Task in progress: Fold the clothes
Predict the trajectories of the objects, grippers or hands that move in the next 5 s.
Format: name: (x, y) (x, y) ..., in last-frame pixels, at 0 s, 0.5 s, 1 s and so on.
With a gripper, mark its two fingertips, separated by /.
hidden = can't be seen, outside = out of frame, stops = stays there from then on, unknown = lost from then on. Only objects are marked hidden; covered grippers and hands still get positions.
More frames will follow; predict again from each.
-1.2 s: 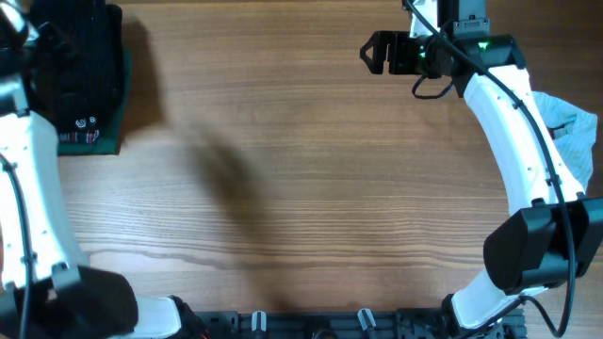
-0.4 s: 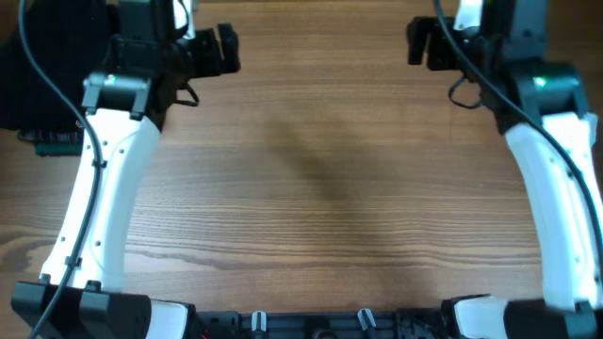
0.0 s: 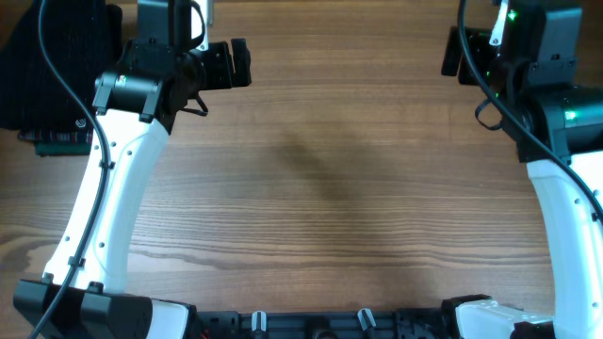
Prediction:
robot's left gripper: (194, 59)/(246, 57) (194, 60)/(246, 57) (194, 66)/(245, 63) (163, 68)/(218, 65) (158, 157)/(205, 155) (162, 177)/(207, 176) stops

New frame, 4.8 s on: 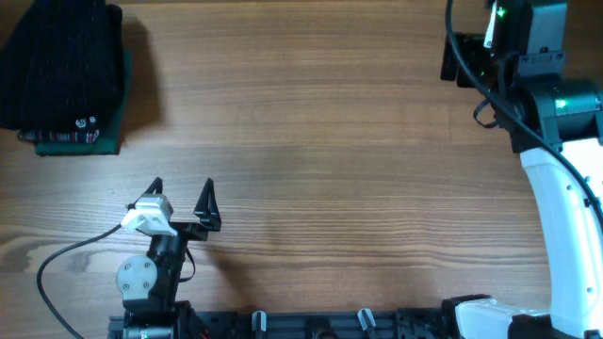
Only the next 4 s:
robot's right gripper: (457, 45)/(523, 44) (519, 46)/(601, 49) (471, 128)/(535, 127) (450, 159)/(501, 161) (433, 174)/(485, 169) stops

